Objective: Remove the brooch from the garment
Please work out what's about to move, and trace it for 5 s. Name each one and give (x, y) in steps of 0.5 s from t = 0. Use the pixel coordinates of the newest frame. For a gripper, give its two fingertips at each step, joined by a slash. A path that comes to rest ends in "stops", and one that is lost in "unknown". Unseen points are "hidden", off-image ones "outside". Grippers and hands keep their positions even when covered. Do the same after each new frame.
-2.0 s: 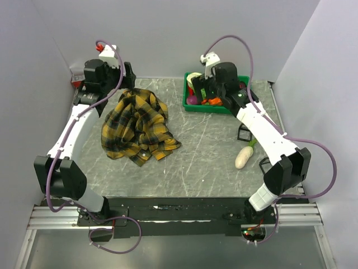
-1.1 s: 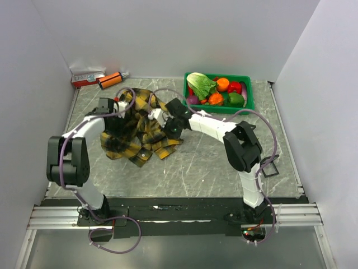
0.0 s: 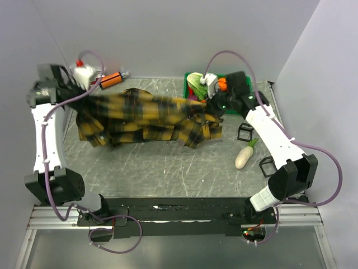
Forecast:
yellow and black plaid shirt: (145, 118) (134, 78) (123, 81) (136, 130) (143, 152) (142, 152) (142, 152) (142, 152) (142, 145) (140, 138) (139, 137)
round silvery brooch: (181, 142) (175, 105) (184, 113) (187, 159) (185, 173) (182, 172) (181, 171) (181, 171) (188, 162) (194, 155) (193, 157)
robot's left gripper: (87, 103)/(87, 103) (46, 38)/(46, 38) (4, 28)/(4, 28) (46, 63)/(47, 63) (93, 100)/(102, 102) (84, 117)/(96, 118) (85, 126)/(93, 125) (93, 125)/(100, 124) (81, 101)/(81, 101) (38, 61)/(38, 61) outside
robot's right gripper: (206, 111)/(206, 111) (211, 74)/(211, 74) (224, 73)/(224, 73) (215, 105)/(215, 105) (191, 118)/(197, 113) (193, 123)/(198, 116) (197, 139)/(201, 132) (197, 131)/(197, 131) (200, 109)/(200, 109) (207, 104)/(207, 104) (201, 122)/(201, 122)

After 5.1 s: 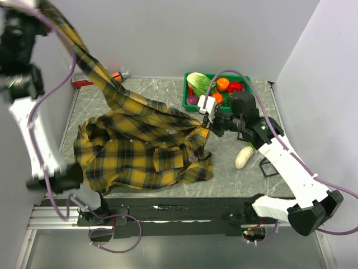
yellow and black plaid shirt: (139, 137) (147, 146) (144, 147) (144, 147) (138, 145) (134, 148) (133, 149) (130, 143) (130, 142) (136, 143) (143, 145)
round silvery brooch: (193, 158) (195, 162) (195, 164) (195, 164) (192, 162) (189, 163) (185, 162) (177, 158) (176, 157) (186, 157) (197, 156)
robot's left gripper: outside (101, 77)/(112, 80) (86, 102)/(101, 111) (98, 124)/(108, 134) (77, 106)/(77, 106) (64, 132)/(64, 132) (64, 97)/(66, 98) (76, 100)/(92, 108) (91, 159)/(103, 167) (92, 159)/(104, 166) (94, 144)/(106, 150)
robot's right gripper: (202, 125)/(202, 125) (202, 128)/(202, 128) (202, 130)/(202, 130) (201, 130)/(201, 130) (208, 123)/(208, 123) (211, 133)/(211, 133) (198, 113)/(198, 113) (202, 116)/(209, 109) (199, 146)/(204, 137) (207, 135)/(207, 135) (216, 134)/(220, 128)

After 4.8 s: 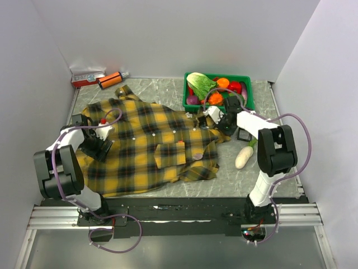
yellow and black plaid shirt: (143, 145) (143, 145) (141, 144) (135, 143) (136, 142) (135, 142) stops
round silvery brooch: (197, 156) (197, 156) (196, 157) (187, 161) (183, 162) (183, 162) (183, 162) hidden hidden hidden hidden
robot's left gripper: (93, 155)/(104, 161) (96, 102)/(108, 108) (97, 129)/(109, 130) (76, 121)/(88, 124) (108, 105)/(120, 111) (128, 139)/(138, 136) (127, 135)/(137, 132) (127, 131)/(136, 129) (127, 131)/(136, 128) (127, 131)/(136, 128) (133, 140)/(142, 137)
robot's right gripper: (225, 135)/(226, 134) (202, 129)/(206, 122) (196, 138)/(199, 131) (187, 156)/(189, 149) (189, 145)/(191, 134) (186, 165)/(184, 153) (184, 165)/(182, 156) (184, 159)/(184, 155) (180, 161)/(180, 154) (180, 163)/(179, 158) (180, 155)/(180, 155)

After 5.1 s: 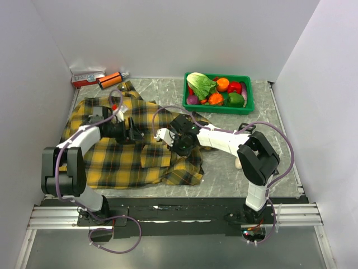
round silvery brooch: hidden (181, 154) (179, 147) (179, 149) (179, 150) (180, 151) (181, 152) (183, 153) (181, 151) (179, 146) hidden
robot's left gripper: (136, 142)/(145, 139) (155, 145)/(161, 145) (167, 154)/(172, 154) (173, 148)/(176, 148) (174, 152)/(176, 152) (177, 154)/(178, 154) (179, 153)/(180, 153) (180, 156)/(181, 155) (172, 148)/(176, 149) (169, 147)/(173, 149) (163, 150)/(166, 150)
robot's right gripper: (180, 155)/(180, 155) (181, 153)/(181, 153) (180, 147)/(180, 147) (178, 148)/(178, 148) (179, 148)/(179, 148) (179, 149)/(179, 149) (180, 149)/(180, 149) (181, 151)/(181, 151) (180, 150)/(180, 150) (182, 145)/(182, 145) (167, 143)/(167, 143)

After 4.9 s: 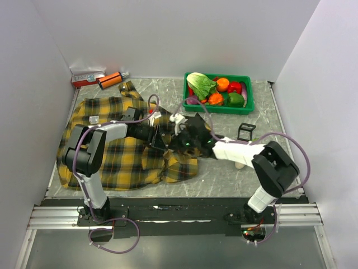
round silvery brooch: hidden (164, 120) (167, 105) (174, 105) (175, 104) (174, 102) stops
robot's left gripper: (164, 149)/(167, 149) (145, 142)/(149, 140) (142, 118)/(148, 122) (153, 99)/(158, 104) (167, 99)/(170, 102) (171, 101)/(172, 104) stops
robot's right gripper: (169, 146)/(169, 146) (166, 122)/(166, 122) (171, 92)/(171, 92) (174, 104)/(174, 104) (176, 101)/(176, 101) (176, 98)/(176, 98) stops

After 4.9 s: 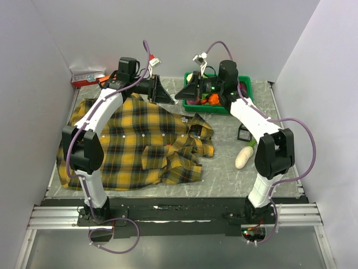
round silvery brooch: (174, 100) (174, 100) (174, 102) (179, 100) (203, 108) hidden hidden hidden hidden hidden hidden
robot's left gripper: (174, 102)/(174, 102) (173, 102)/(174, 102) (175, 104)/(177, 105) (145, 95)/(153, 103) (143, 109)/(155, 113) (151, 112)/(164, 117) (151, 105)/(164, 110) (152, 107)/(165, 111) (150, 106)/(163, 112) stops
robot's right gripper: (174, 97)/(174, 97) (174, 97)/(174, 97) (174, 99)/(174, 99) (179, 97)/(179, 97) (205, 105)/(205, 105) (244, 129)/(244, 129) (282, 160)/(282, 160) (250, 141)/(250, 141) (247, 128)/(247, 128) (246, 126)/(246, 126) (243, 130)/(243, 130)

